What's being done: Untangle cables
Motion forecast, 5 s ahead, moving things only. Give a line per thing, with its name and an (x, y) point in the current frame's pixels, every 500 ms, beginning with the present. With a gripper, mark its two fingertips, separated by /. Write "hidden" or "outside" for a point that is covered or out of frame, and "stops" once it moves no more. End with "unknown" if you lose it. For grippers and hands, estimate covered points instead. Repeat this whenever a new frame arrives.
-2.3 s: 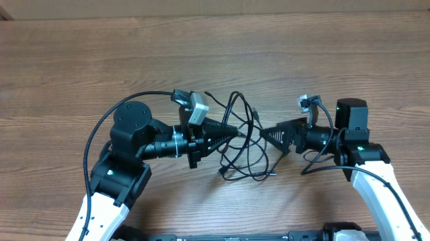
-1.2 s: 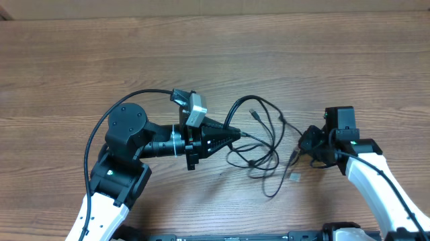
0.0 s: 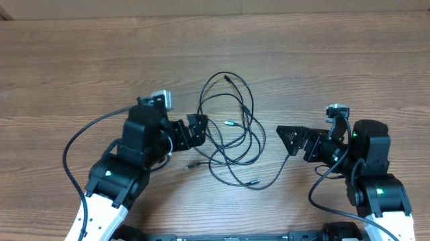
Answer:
black cable with tie: (220, 130) (220, 130) (220, 130) (220, 130) (218, 127) (217, 123) (215, 120) (244, 122) (319, 133) (393, 144) (404, 146)
robot's left gripper: (179, 120)/(209, 115) (117, 150)/(148, 132) (123, 152)/(153, 135) (143, 141)/(175, 143) (139, 137)/(173, 141) (146, 141)/(178, 147) (150, 141)/(181, 157) (154, 143)/(183, 157) (153, 137)/(182, 147) (152, 132)/(182, 142) (152, 132)/(182, 142)
robot's right gripper: (279, 129)/(303, 131) (251, 105)/(265, 115) (214, 100)/(223, 115) (199, 82)/(211, 95) (199, 94)/(199, 94) (182, 95)/(198, 105) (174, 83)/(176, 83) (219, 52)/(219, 52) (357, 23)/(357, 23) outside outside

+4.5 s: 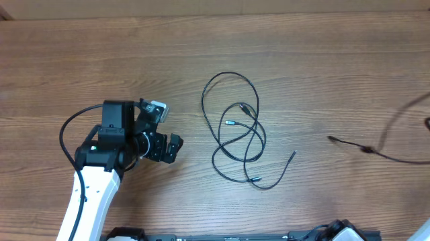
black cable with tie: (393, 144) (404, 146) stops
black cable with silver plugs: (233, 127) (233, 127) (233, 127) (233, 127) (233, 127) (233, 127) (224, 117) (255, 77) (321, 64) (349, 54) (367, 78)
thin black USB cable: (250, 149) (250, 149) (250, 149) (250, 149) (250, 149) (250, 149) (246, 144) (259, 125) (289, 120) (301, 116) (299, 123)
robot's right gripper: outside outside outside (309, 68)/(331, 82) (205, 79)/(225, 93) (191, 83)/(210, 98) (179, 79)/(183, 81) (238, 19)/(238, 19) outside outside (429, 19)/(429, 19)

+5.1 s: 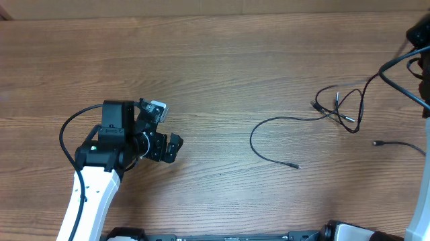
black cable with silver plugs: (372, 86) (371, 82) (369, 82) (368, 82) (364, 84) (350, 91) (354, 104) hidden (402, 95) (406, 88) (403, 88)
thin black USB cable: (299, 125) (298, 126) (298, 126) (298, 126) (289, 125) (225, 118) (191, 135) (185, 137) (187, 137) (191, 137) (194, 133)
robot's left gripper: (152, 132)/(182, 142) (157, 127)/(187, 134) (223, 134)/(246, 143) (251, 142)/(271, 145) (268, 146)/(268, 146) (137, 126)/(137, 126) (83, 141)/(83, 141) (78, 156)/(78, 156) (98, 144)/(98, 144) (112, 139)/(112, 139) (123, 135)/(123, 135)
robot's right gripper: outside (426, 26)/(426, 26) (416, 29)/(416, 29) (414, 33)/(414, 33) (414, 38)/(414, 38) outside outside outside outside outside outside

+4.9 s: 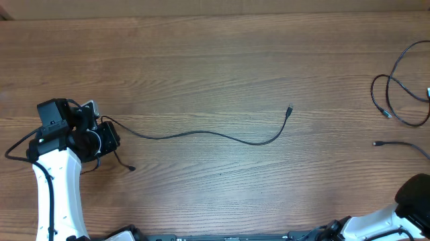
thin black USB cable: (192, 137) (203, 121) (213, 109) (220, 112) (224, 106) (282, 81) (318, 63) (341, 62) (359, 60) stops
robot's left gripper: (119, 137)/(119, 137) (169, 94)/(169, 94) (166, 83)/(166, 83) (185, 85)/(185, 85) (191, 85)/(190, 87) (198, 84)/(196, 76) (178, 126)/(201, 118) (201, 136)/(227, 142) (159, 132)/(195, 140) (146, 137)/(184, 145) (145, 137)/(184, 145)
robot's right gripper: outside (310, 39)/(339, 35) (231, 91)/(246, 70) (187, 124)/(191, 100) (196, 102)/(196, 102) (329, 44)/(329, 44) outside (394, 17)/(425, 38) (315, 64)/(345, 73) (272, 74)/(313, 73) (269, 113)/(307, 114)

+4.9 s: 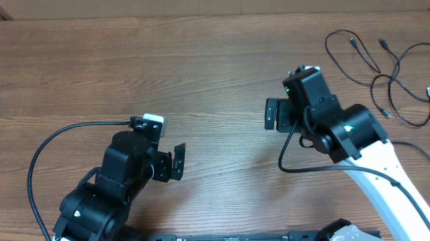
robot's left gripper: (145, 137)/(184, 145) (145, 137)/(184, 145) (151, 136)/(186, 144) (142, 129)/(176, 140) (116, 142)/(150, 139) stops
robot's right gripper: (270, 110)/(309, 112) (267, 113)/(305, 114) (267, 113)/(304, 115) (267, 113)/(304, 114) (267, 113)/(304, 114) (267, 113)/(304, 114) (272, 103)/(310, 106) (308, 107)/(342, 109) (307, 130)/(340, 129) (306, 135)/(340, 133) (306, 136)/(341, 132)

